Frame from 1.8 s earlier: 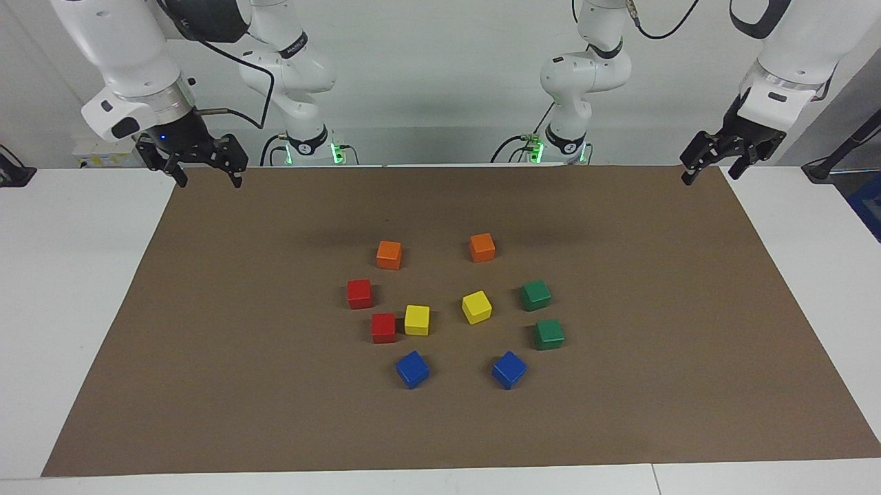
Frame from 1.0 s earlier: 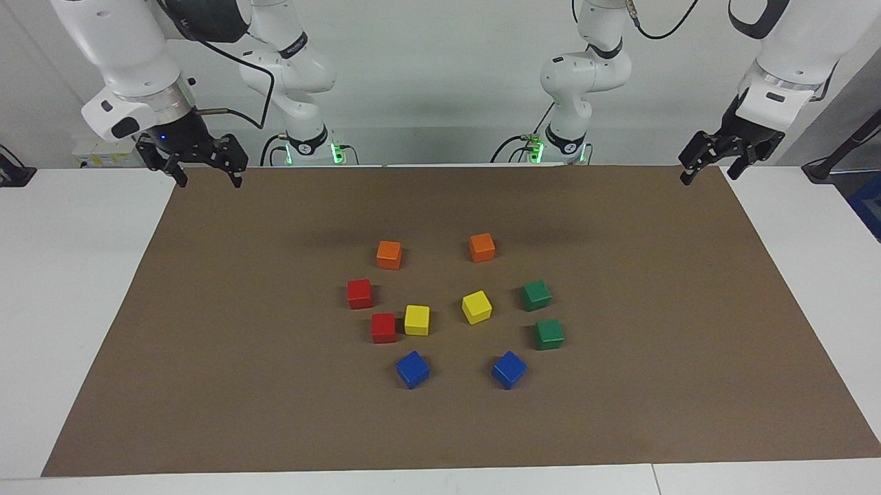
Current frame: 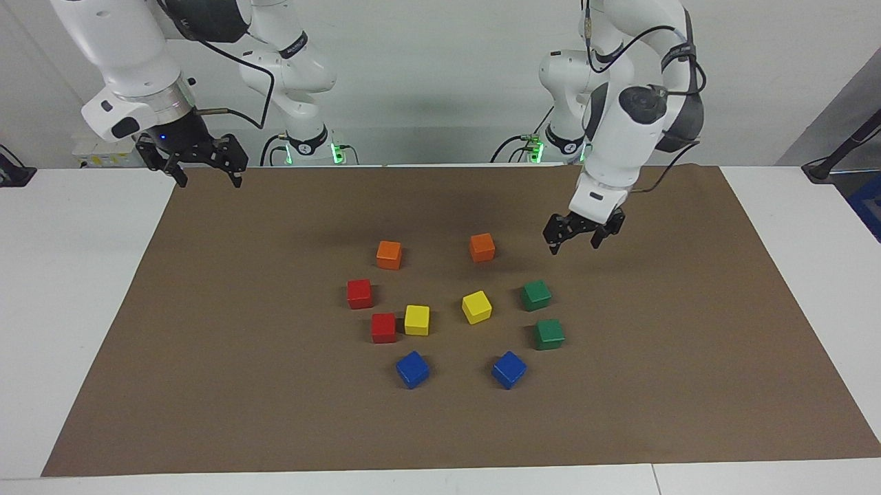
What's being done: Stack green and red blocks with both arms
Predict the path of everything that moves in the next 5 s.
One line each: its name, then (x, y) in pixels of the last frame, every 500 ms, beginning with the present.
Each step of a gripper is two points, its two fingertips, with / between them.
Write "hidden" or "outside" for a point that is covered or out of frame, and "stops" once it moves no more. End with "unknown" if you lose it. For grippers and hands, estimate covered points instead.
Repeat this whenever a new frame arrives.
green block: (535, 294) (535, 294) (535, 294) (535, 294) (547, 292) (581, 286) (628, 278) (673, 270) (691, 266) (684, 267) (681, 268)
robot's left gripper: (557, 251)/(595, 245) (530, 278)/(566, 272) (517, 288)/(551, 282) (514, 295)/(547, 288) (521, 298)/(541, 294) (529, 298)/(549, 294) (620, 275)/(642, 271) (678, 266)/(698, 263) (676, 265)/(695, 263) (671, 265)/(690, 263) (668, 267)/(690, 265)
robot's right gripper: (185, 183)/(236, 184) (185, 183)/(236, 184) (185, 183)/(236, 184) (185, 183)/(236, 184) (185, 183)/(236, 184) (186, 181)/(236, 182) (222, 185)/(272, 183) (287, 225)/(331, 223) (320, 252)/(359, 251) (335, 275)/(373, 274) (337, 288)/(374, 287)

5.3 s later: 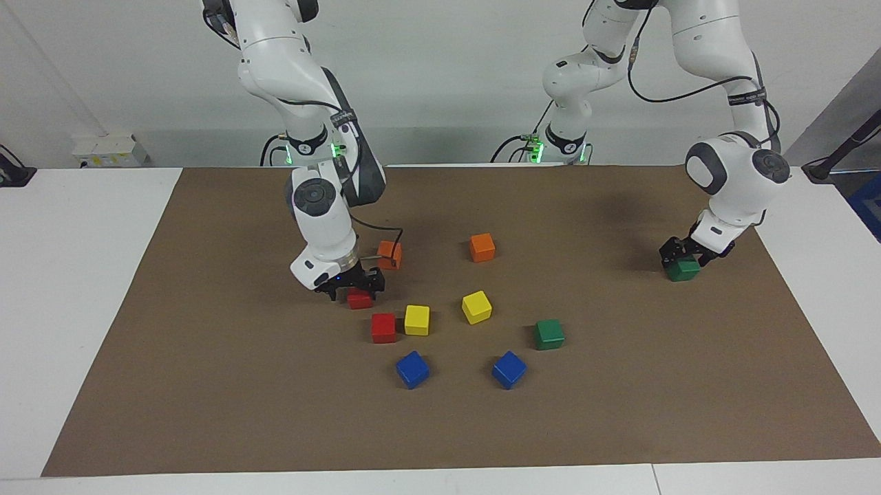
green block: (549, 334) (549, 334) (549, 334) (549, 334) (549, 334) (548, 334) (564, 331) (639, 298) (683, 279) (714, 263) (702, 259)
red block: (359, 294) (352, 291) (243, 289) (210, 290) (221, 295) (233, 300) (237, 305) stops
robot's left gripper: (667, 266)/(701, 264) (676, 272)/(716, 271) (602, 298)/(644, 297) (552, 325)/(592, 326) (531, 333)/(570, 335) (525, 335)/(557, 336) (549, 332)/(572, 331) (625, 296)/(649, 296) (691, 265)/(714, 268) (699, 262)/(720, 265) (685, 258)/(706, 261)
robot's right gripper: (335, 298)/(372, 298) (343, 298)/(365, 298) (234, 296)/(260, 293) (197, 295)/(221, 294) (215, 302)/(238, 301) (223, 305)/(246, 304) (227, 312)/(249, 310) (211, 301)/(252, 298) (205, 273)/(254, 270) (312, 290)/(356, 292) (323, 328)/(367, 330)

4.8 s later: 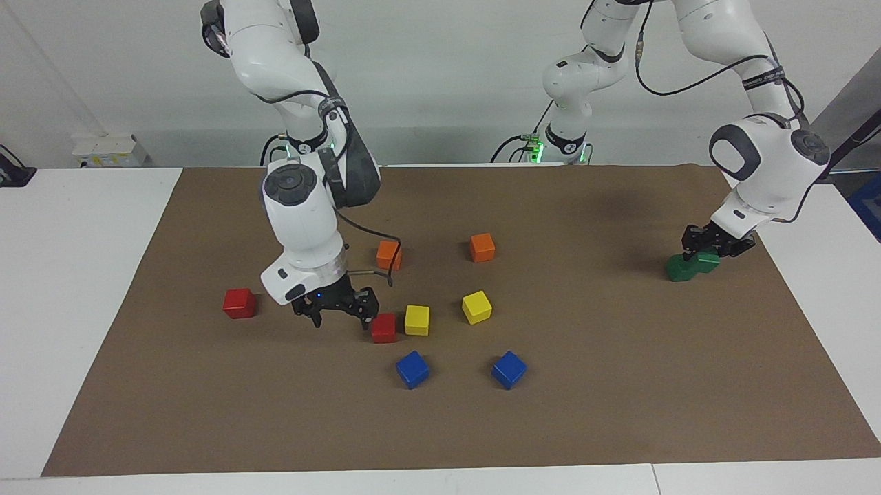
red block: (384, 327) (384, 327) (384, 327) (384, 327) (384, 327) (384, 327) (384, 327) (380, 327) (336, 327) (257, 319) (213, 293)
robot's left gripper: (688, 258)/(710, 261) (685, 256)/(705, 258) (684, 258)/(705, 260) (683, 258)/(704, 259) (676, 255)/(712, 257) (705, 245)/(745, 249) (726, 226)/(766, 223) (709, 199)/(745, 190) (685, 195)/(725, 186) (686, 189)/(729, 183) (694, 173)/(737, 167)
robot's right gripper: (320, 324)/(363, 327) (339, 325)/(382, 325) (344, 325)/(387, 325) (358, 333)/(399, 332) (360, 339)/(402, 338) (361, 340)/(402, 339) (361, 338)/(401, 337) (362, 338)/(401, 337) (357, 339)/(380, 339) (244, 328)/(271, 327) (205, 299)/(231, 297)

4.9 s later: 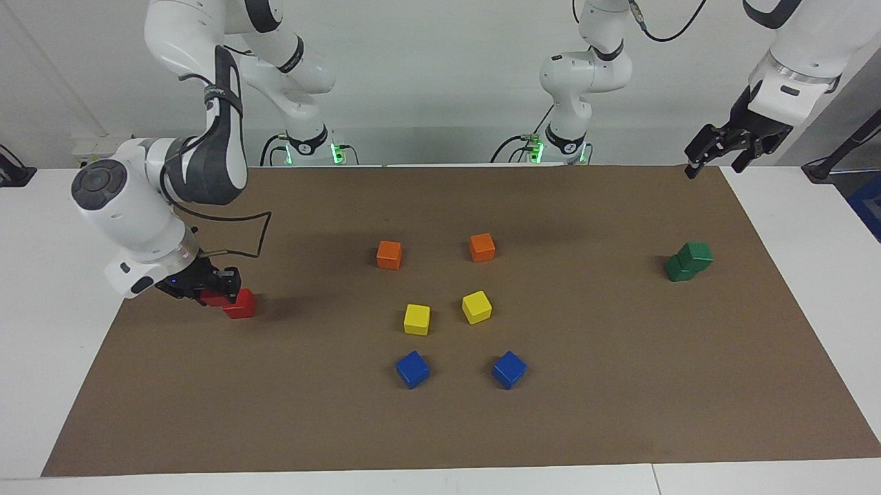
robot's right gripper: (206, 302)/(232, 300) (199, 307)/(224, 306) (206, 300)/(231, 299) (210, 303)/(234, 302) (217, 305)/(240, 305) (219, 304)/(242, 303) (217, 304)/(244, 303) (208, 302)/(249, 302) (189, 265)/(236, 264) (172, 192)/(223, 191) (173, 170)/(224, 169)

